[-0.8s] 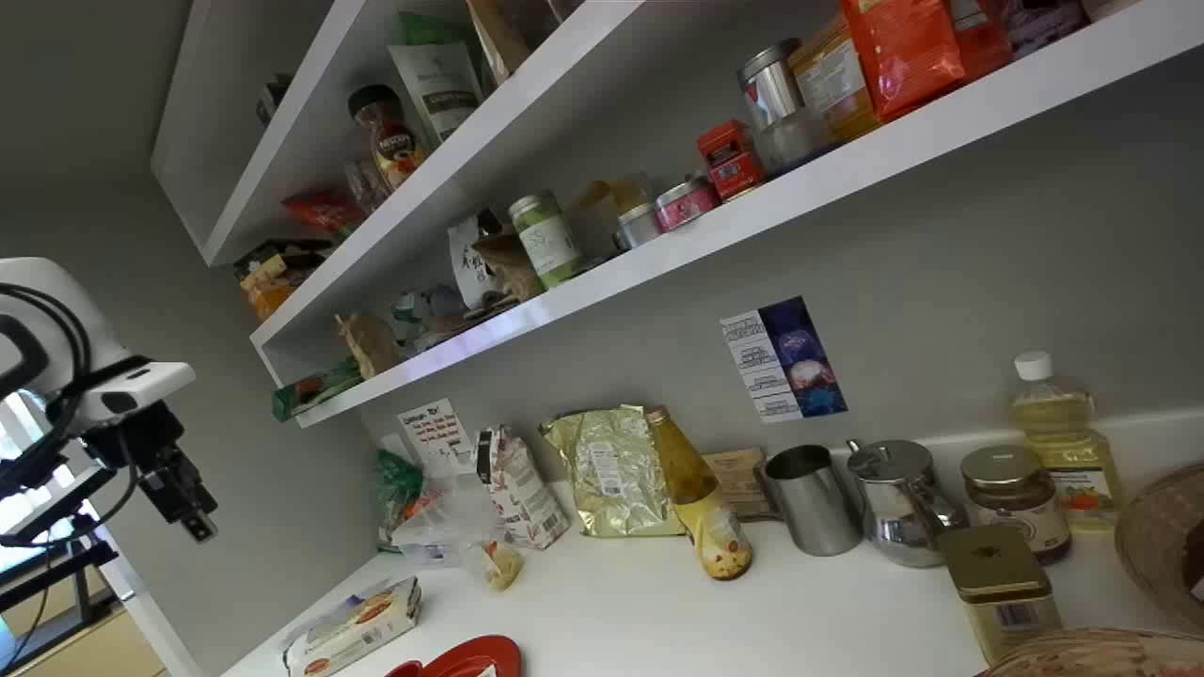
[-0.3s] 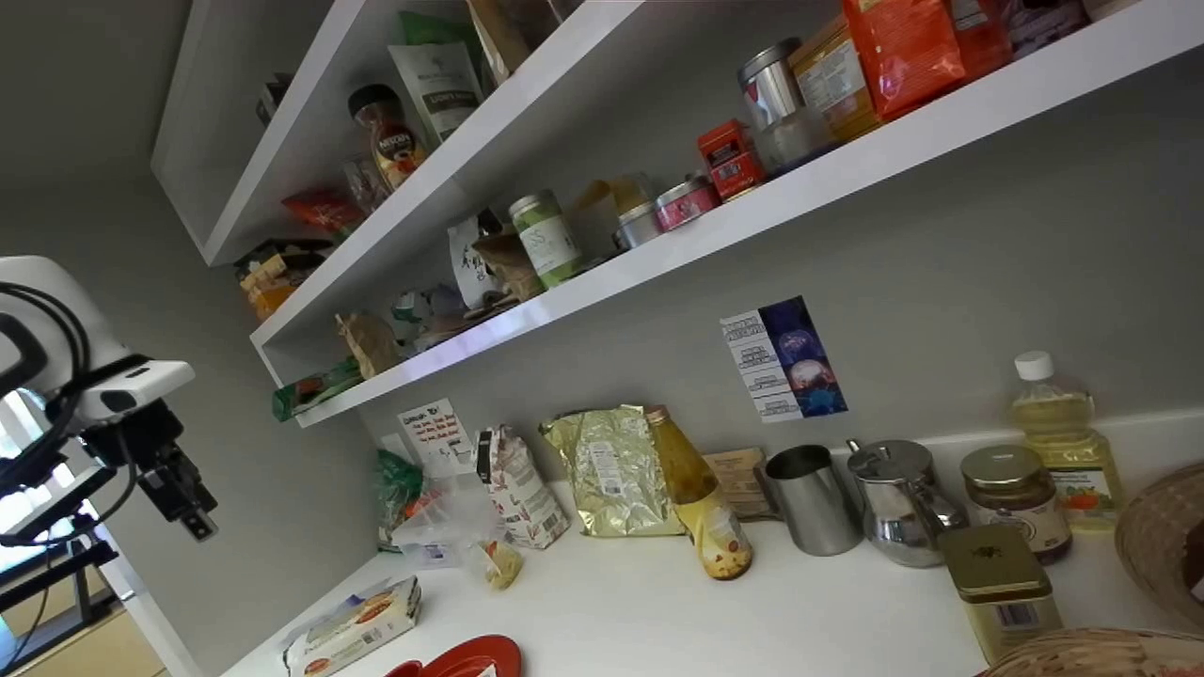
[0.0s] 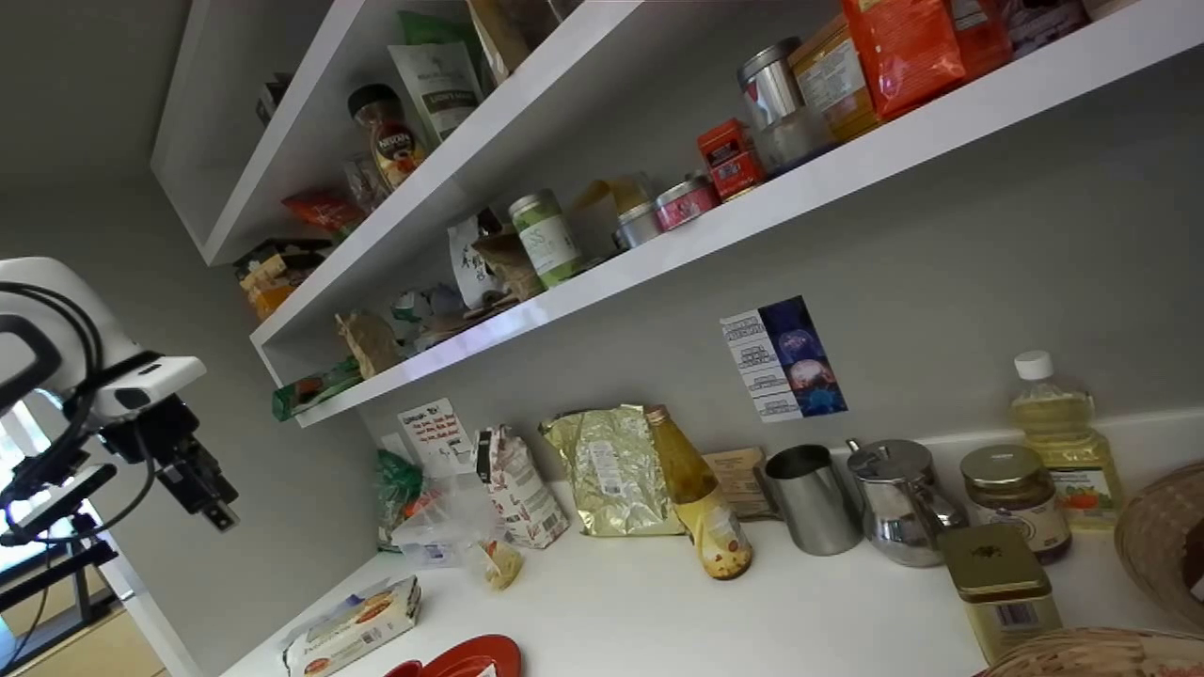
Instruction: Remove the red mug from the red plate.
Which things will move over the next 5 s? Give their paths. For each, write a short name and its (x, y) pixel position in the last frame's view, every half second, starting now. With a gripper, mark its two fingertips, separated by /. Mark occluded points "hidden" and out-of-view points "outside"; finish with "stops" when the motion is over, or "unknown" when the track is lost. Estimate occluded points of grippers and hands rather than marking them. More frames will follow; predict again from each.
gripper: (234, 527)/(235, 503) (329, 539)/(328, 514) (328, 631)/(334, 601) outside/(326, 645) outside outside/(393, 675) outside/(410, 671) outside outside outside outside

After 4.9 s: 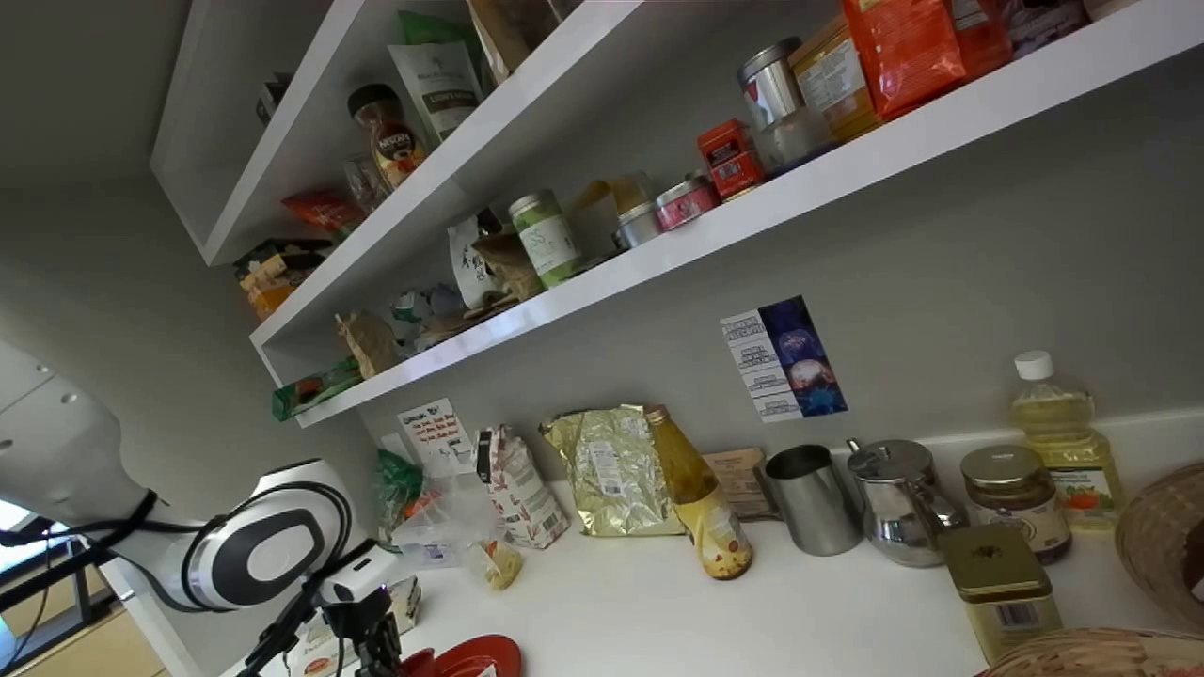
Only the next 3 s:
red mug: (416, 675) (403, 642) (382, 636) (362, 634) (371, 658) stops
gripper: outside (397, 645)/(397, 642) (368, 620)/(369, 618) (351, 637)/(352, 634) (359, 673)/(360, 669) outside/(365, 666) outside/(364, 656)

